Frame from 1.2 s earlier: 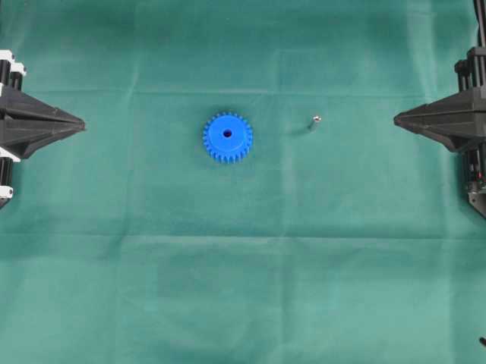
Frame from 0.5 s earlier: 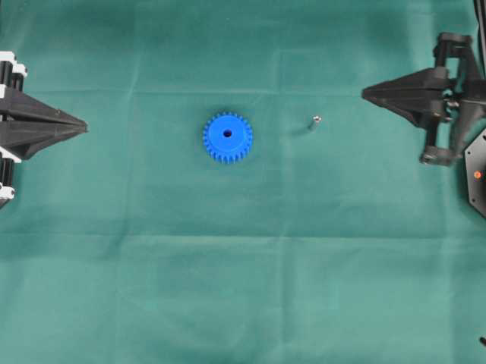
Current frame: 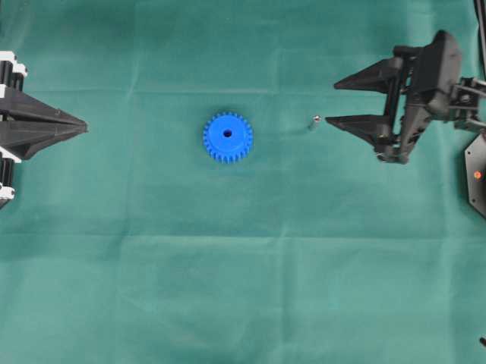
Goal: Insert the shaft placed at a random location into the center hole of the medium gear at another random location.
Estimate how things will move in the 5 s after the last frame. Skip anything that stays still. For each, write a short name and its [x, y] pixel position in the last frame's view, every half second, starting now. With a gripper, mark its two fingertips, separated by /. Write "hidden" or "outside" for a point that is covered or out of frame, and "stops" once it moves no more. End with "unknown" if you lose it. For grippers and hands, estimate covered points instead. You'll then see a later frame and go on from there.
small metal shaft: [314, 123] [314, 123] [314, 123] [314, 123] [311, 116] [311, 109] [295, 110] [255, 116] [223, 122] stops
robot's right gripper: [323, 120]/[331, 82] [309, 129]/[318, 96] [305, 126]/[313, 98] [307, 119]/[309, 112] [306, 114]/[307, 107] [306, 101]/[307, 94] [296, 101]/[298, 94] [241, 115]/[243, 108] [214, 117]/[215, 110] [212, 116]/[213, 109] [212, 121]/[213, 114]

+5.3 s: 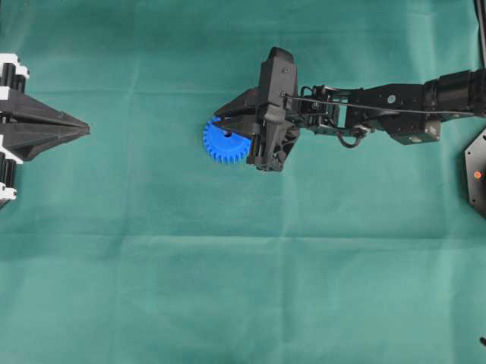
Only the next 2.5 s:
robot's right gripper: [211, 121]/[212, 115] [211, 114]/[213, 107] [213, 118]/[214, 112] [215, 125]/[216, 118] [214, 131]/[215, 125] [215, 133]/[216, 127]

